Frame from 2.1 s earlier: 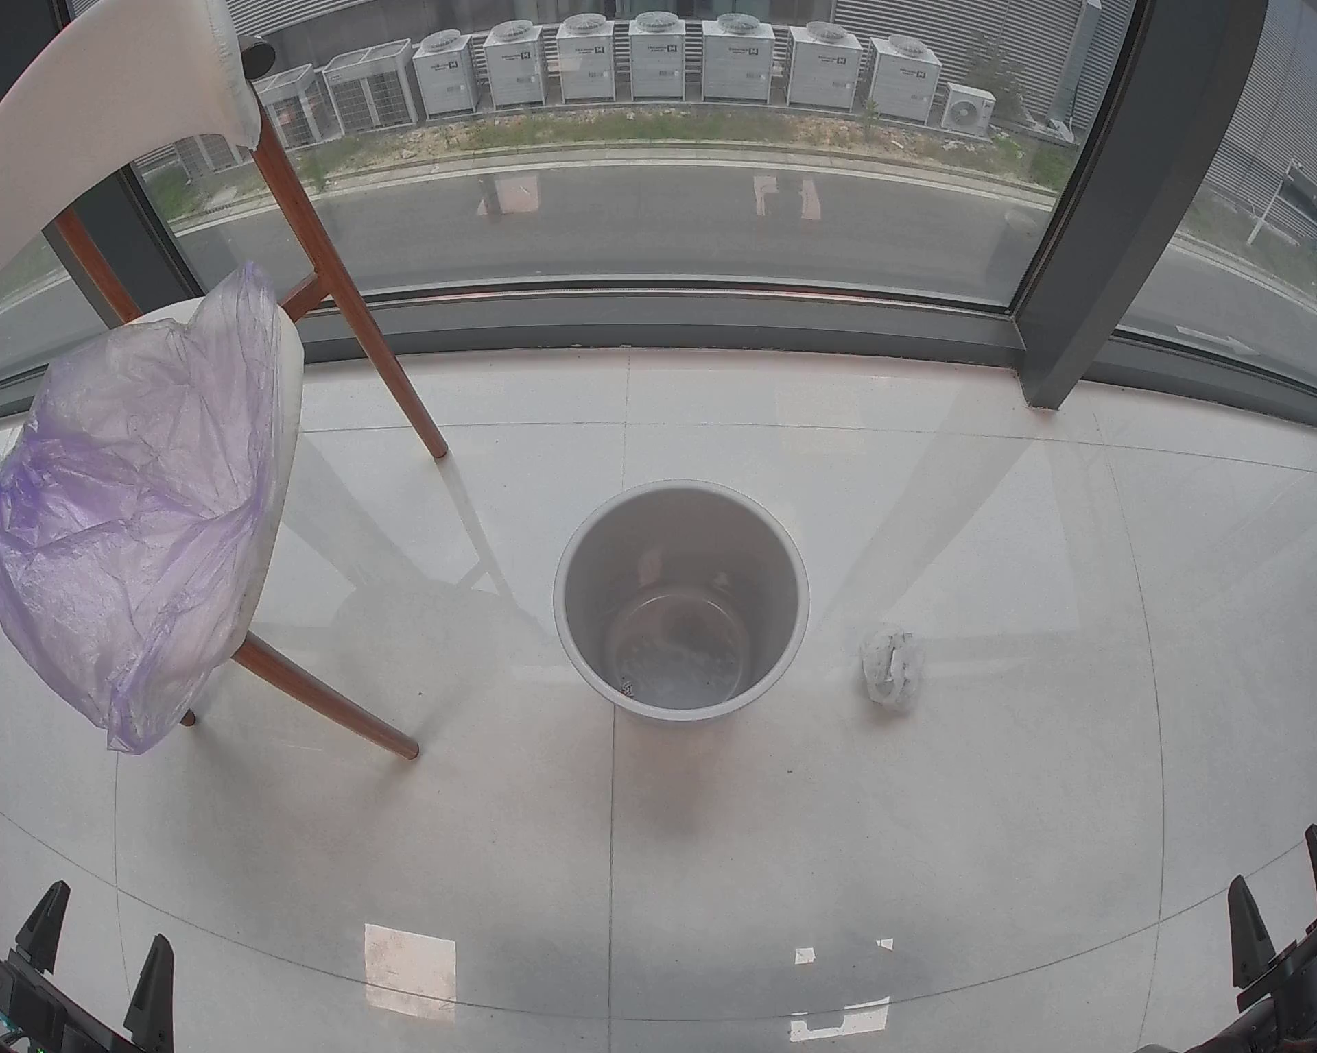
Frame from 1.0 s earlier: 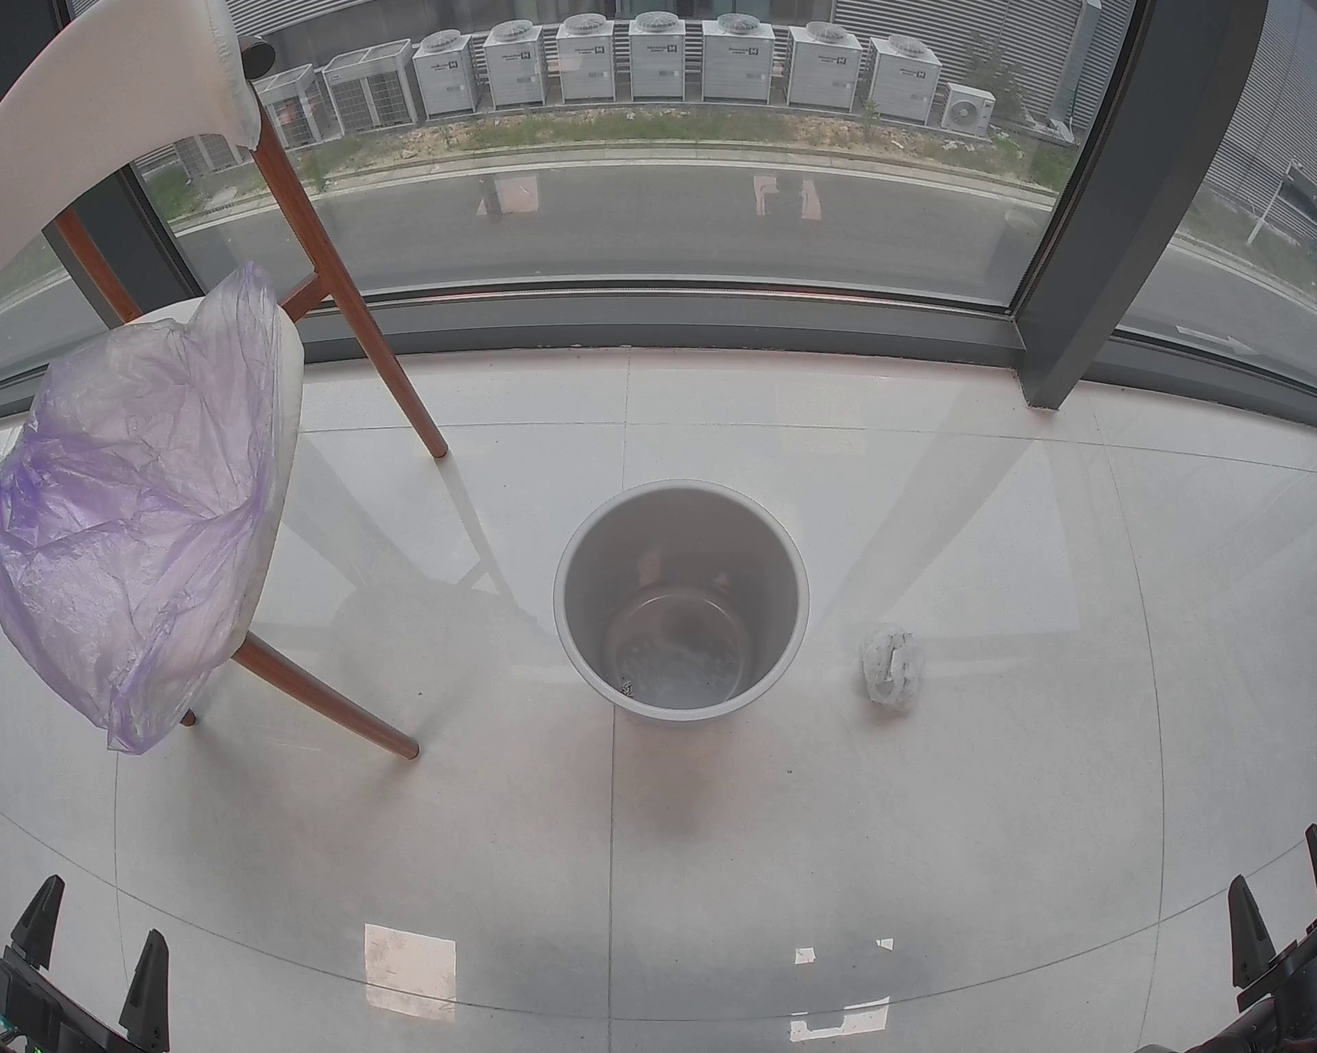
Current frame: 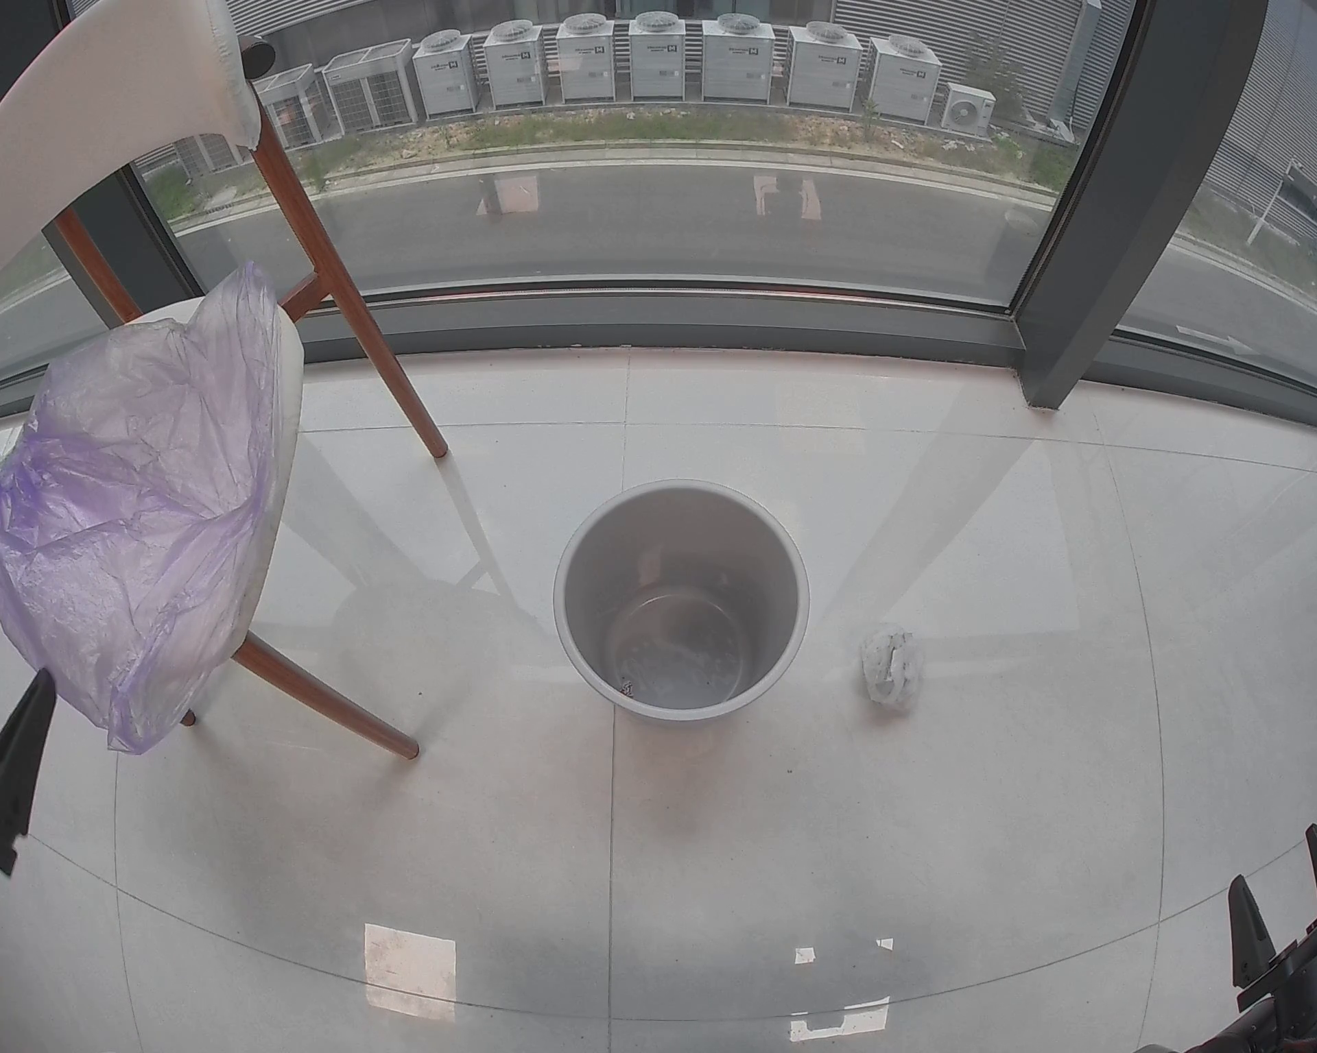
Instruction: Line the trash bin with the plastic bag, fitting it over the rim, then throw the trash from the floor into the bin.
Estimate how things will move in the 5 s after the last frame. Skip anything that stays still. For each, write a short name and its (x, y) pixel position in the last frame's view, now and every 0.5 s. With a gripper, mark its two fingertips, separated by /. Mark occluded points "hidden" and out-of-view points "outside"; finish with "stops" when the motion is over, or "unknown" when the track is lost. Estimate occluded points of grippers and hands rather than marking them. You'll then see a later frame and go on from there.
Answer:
purple plastic bag: (140, 504) (140, 504) (140, 504) (140, 504) (149, 504) (195, 515) (310, 544) (472, 550) (593, 551) (660, 536) (692, 554)
robot's left gripper: outside/(49, 669) (176, 445)/(281, 517) (220, 446)/(320, 507) (209, 451)/(303, 513) (264, 478)/(268, 481) (325, 415)/(331, 417) (474, 395)/(480, 396) (723, 322)/(731, 320) (796, 363)/(805, 362) (738, 349)/(744, 348) (820, 347)/(827, 346)

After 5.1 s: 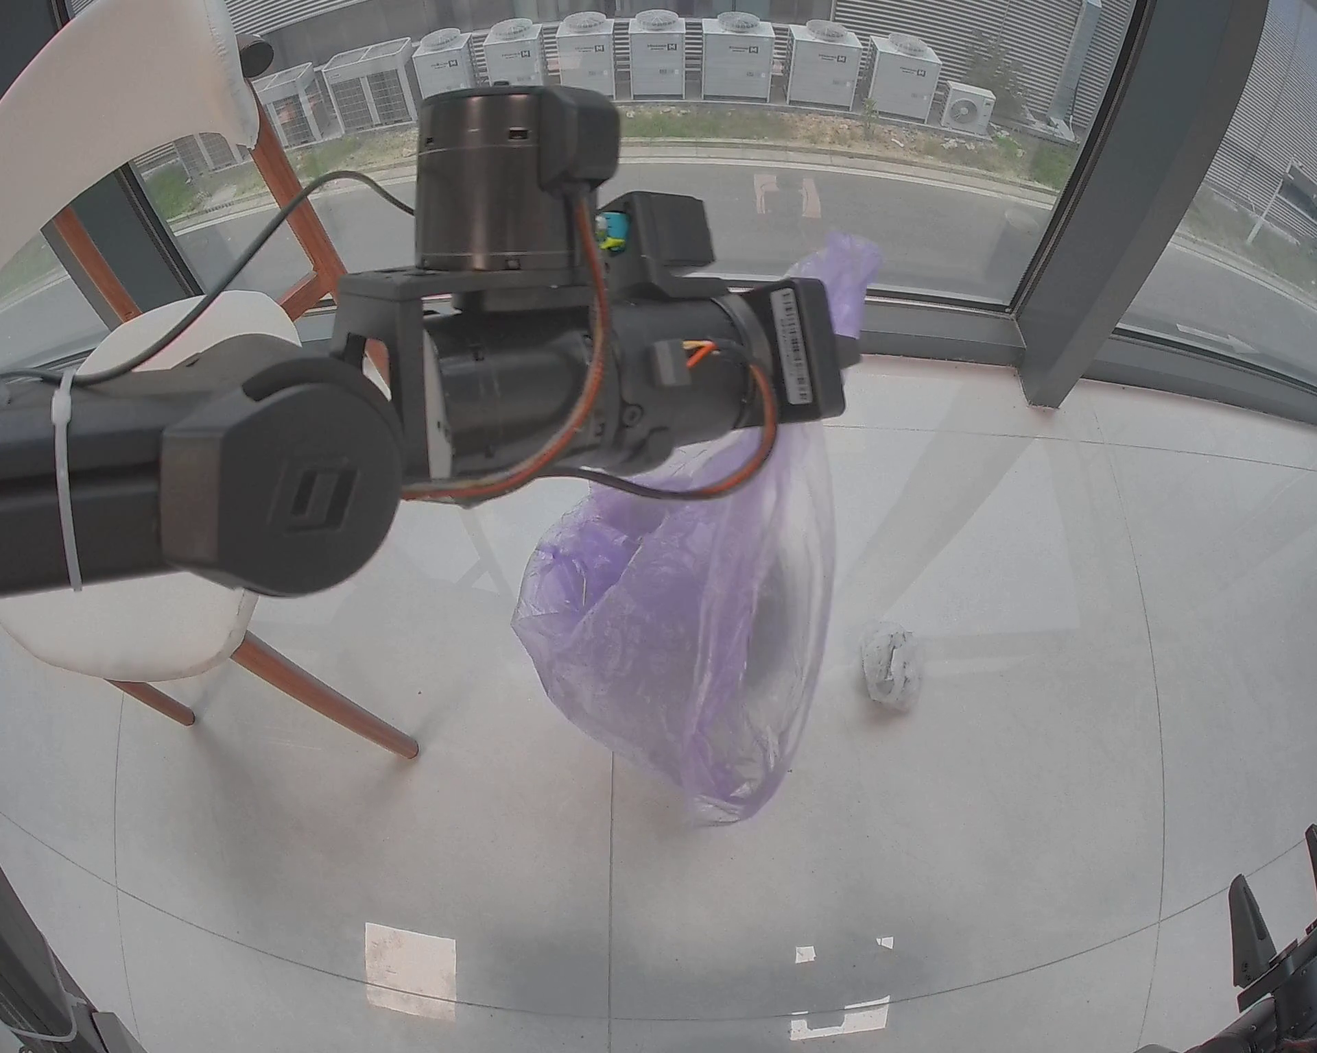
purple plastic bag: (698, 559) (701, 564) (704, 568) (683, 557) (677, 560) (682, 570) (687, 585) (692, 601) (698, 615) stops
robot's left gripper: (853, 357)/(860, 356) (899, 393)/(907, 392) (776, 466)/(783, 466) (669, 393)/(675, 394) (685, 419)/(691, 420) (680, 446)/(685, 449) (697, 450)/(702, 455) (710, 506)/(715, 510) (721, 529)/(726, 534) (727, 529)/(732, 534) (738, 534)/(742, 539)
robot's right gripper: (1239, 881)/(1309, 836) (1240, 881)/(1309, 836) (1240, 881)/(1309, 836) (1239, 882)/(1309, 836) (1239, 882)/(1308, 836) (1237, 884)/(1308, 836) (1297, 767)/outside (1159, 515)/(1192, 590) (885, 455)/(953, 555) (813, 443)/(884, 533) (798, 426)/(869, 513)

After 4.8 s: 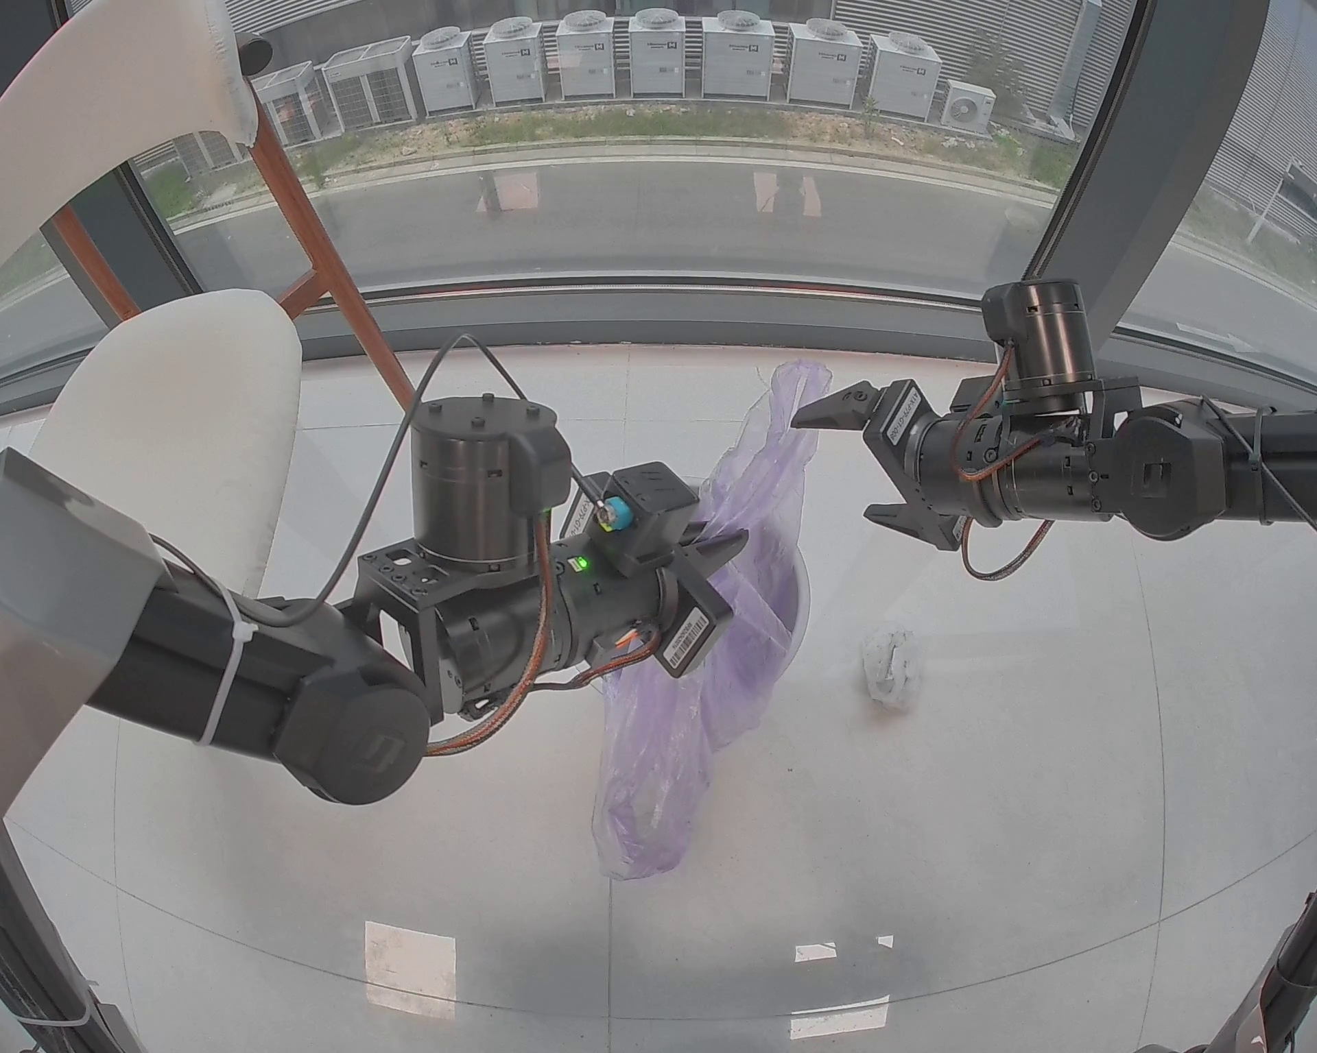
purple plastic bag: (702, 619) (706, 621) (704, 619) (705, 622) (701, 619) (693, 612) (691, 609) (688, 605) (684, 594) stops
robot's left gripper: (733, 532)/(738, 537) (736, 534)/(741, 539) (735, 526)/(741, 531) (735, 528)/(740, 533) (683, 497)/(780, 562) (555, 536)/(677, 571) (527, 605)/(643, 613) (560, 636)/(622, 641) (580, 622)/(586, 622) (583, 554)/(588, 554) (591, 518)/(597, 518)
robot's right gripper: (800, 430)/(871, 518) (795, 450)/(869, 534) (767, 465)/(845, 549) (798, 509)/(803, 514) (799, 491)/(804, 496) (804, 515)/(810, 518) (804, 520)/(809, 523) (816, 532)/(821, 535) (826, 531)/(831, 534) (841, 515)/(846, 518) (841, 501)/(846, 505)

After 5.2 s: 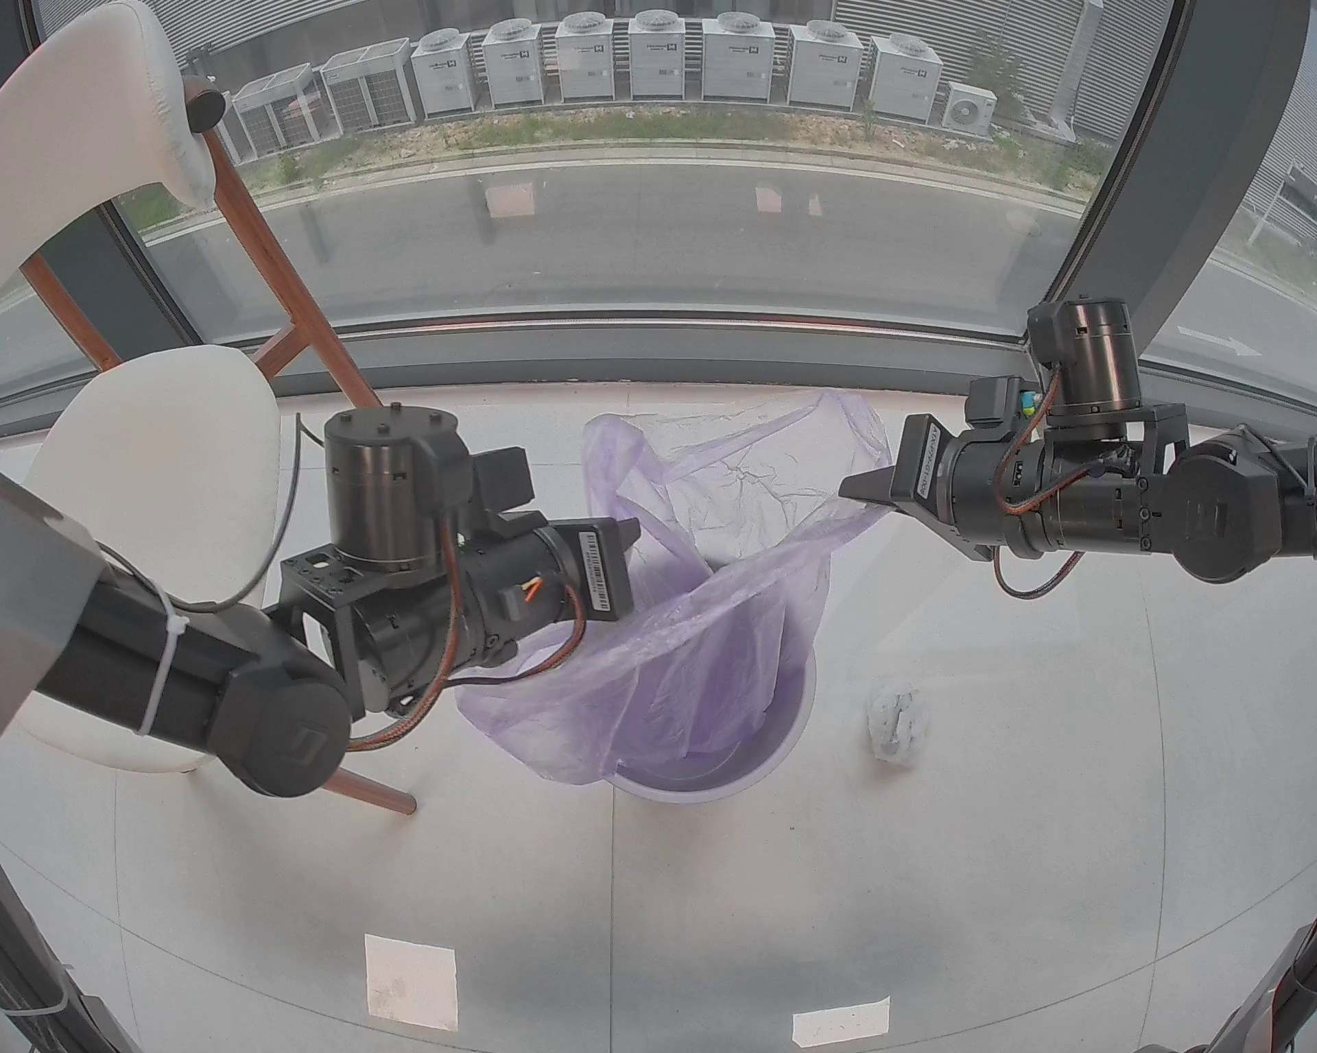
purple plastic bag: (679, 594) (710, 586) (700, 601) (696, 607) stops
robot's left gripper: (631, 530)/(637, 530) (653, 503)/(658, 502) (596, 524)/(601, 523) (610, 508)/(615, 508) (584, 522)/(588, 520) (589, 532)/(594, 531) (599, 532)/(604, 531) (604, 530)/(608, 529) (607, 523)/(612, 521) (598, 523)/(603, 521) (558, 566)/(563, 565)
robot's right gripper: (848, 496)/(853, 500) (886, 524)/(891, 526) (871, 561)/(876, 562) (880, 541)/(884, 543) (879, 535)/(883, 537) (854, 502)/(898, 542) (788, 494)/(846, 572) (750, 477)/(806, 562) (735, 497)/(792, 574) (775, 561)/(779, 566) (803, 688)/(807, 693)

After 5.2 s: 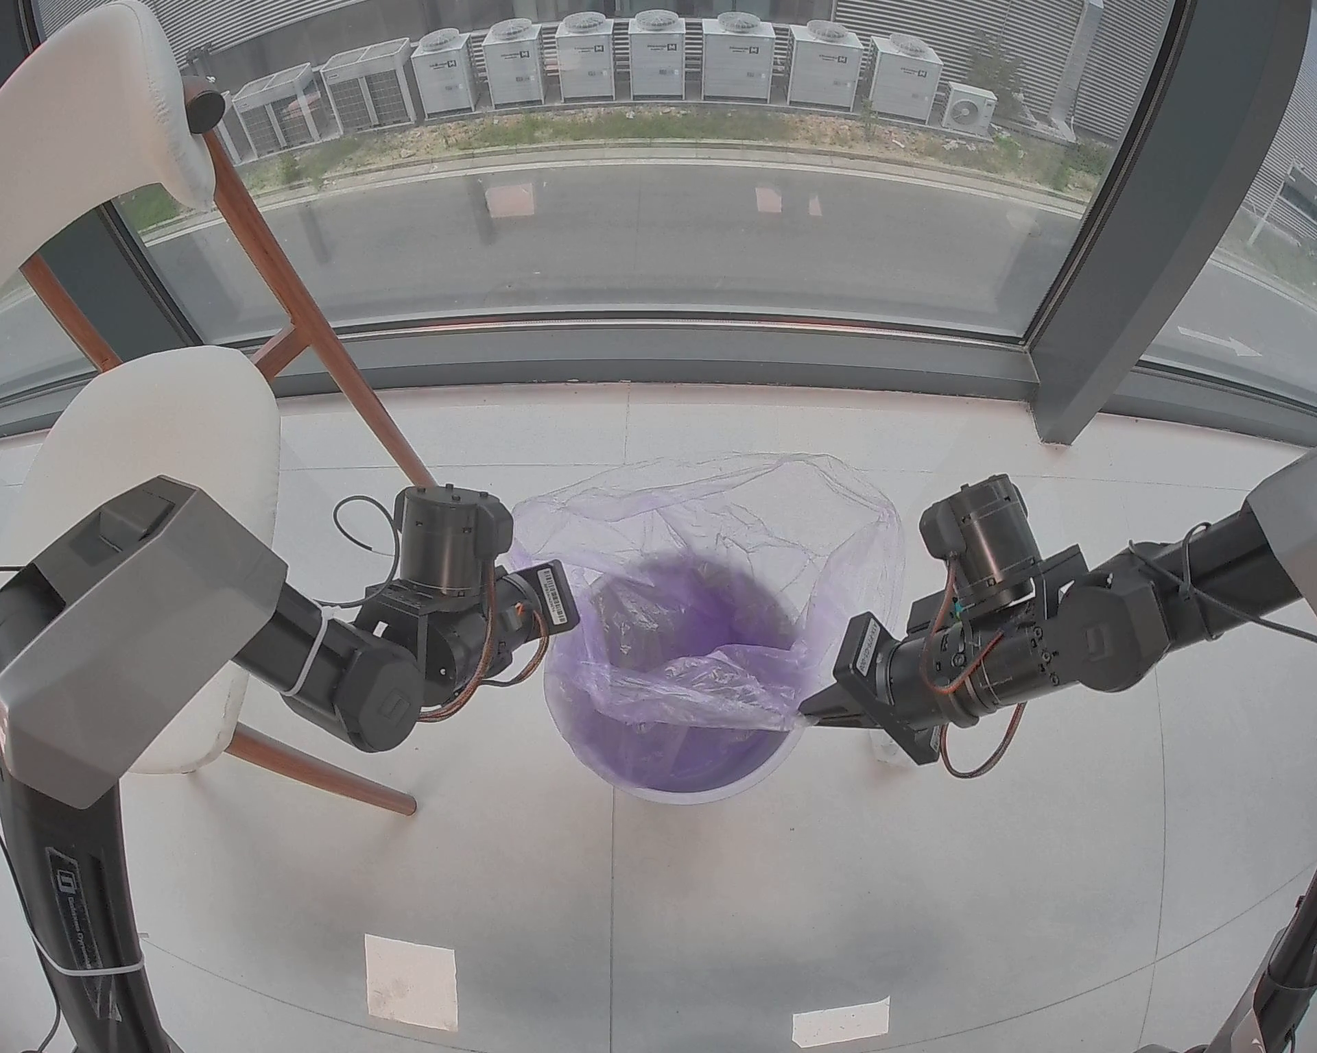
purple plastic bag: (702, 617) (683, 631) (663, 649) (657, 659) (667, 674) (656, 704) (654, 725) stops
robot's left gripper: (541, 589)/(545, 587) (515, 644)/(520, 643) (497, 687)/(502, 686) (466, 668)/(471, 667) (503, 708)/(508, 708) (485, 731)/(490, 732) (494, 750)/(499, 750) (514, 723)/(518, 723) (509, 725)/(527, 729) (465, 726)/(560, 745) (464, 704)/(569, 731)
robot's right gripper: (806, 721)/(811, 725) (806, 783)/(812, 787) (800, 818)/(806, 821) (839, 819)/(845, 821) (840, 841)/(845, 842) (846, 844)/(851, 845) (851, 860)/(857, 861) (854, 812)/(860, 813) (852, 819)/(863, 820) (820, 818)/(908, 813) (808, 779)/(890, 748)

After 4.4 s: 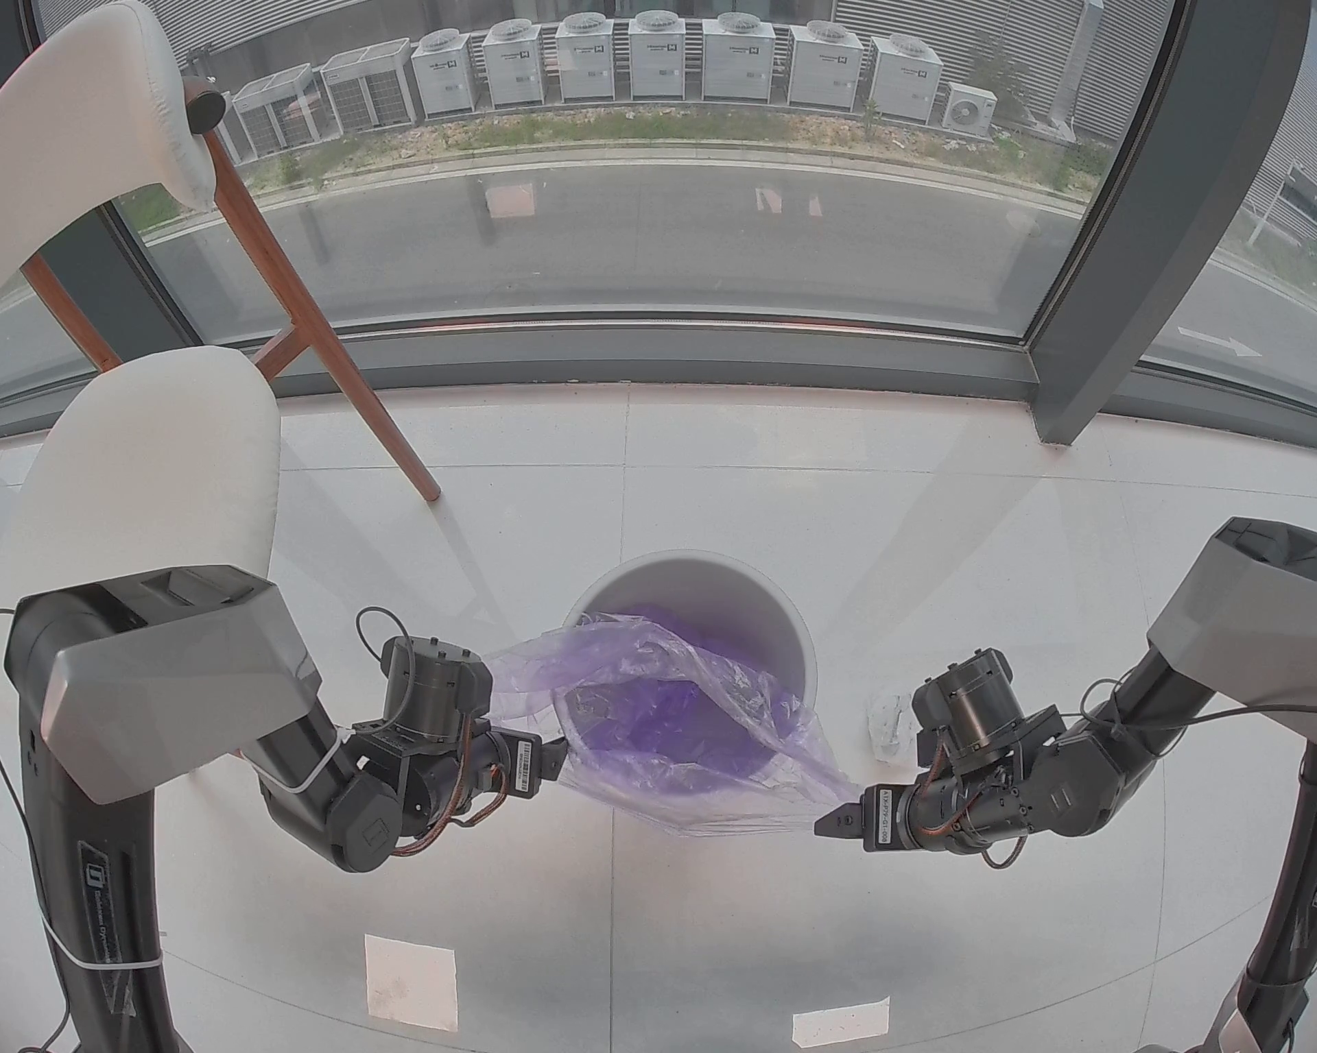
purple plastic bag: (665, 726) (661, 722) (661, 721) (661, 720) (661, 720) (661, 720) (661, 720) (663, 720) (668, 733) (674, 755) (680, 775)
robot's left gripper: (467, 724)/(561, 742) (466, 716)/(569, 741) (468, 602)/(574, 647) (503, 603)/(589, 680) (526, 575)/(608, 648) (533, 583)/(613, 656) (543, 590)/(622, 662) (584, 618)/(588, 622) (604, 615)/(608, 619) (610, 595)/(615, 598) (621, 635)/(625, 637)
robot's right gripper: (824, 832)/(913, 831) (811, 793)/(893, 765) (766, 751)/(849, 703) (739, 741)/(821, 689) (732, 732)/(814, 681) (731, 733)/(812, 682) (728, 732)/(809, 682) (771, 708)/(776, 704) (773, 697)/(778, 694) (808, 681)/(813, 679) (816, 689)/(820, 689)

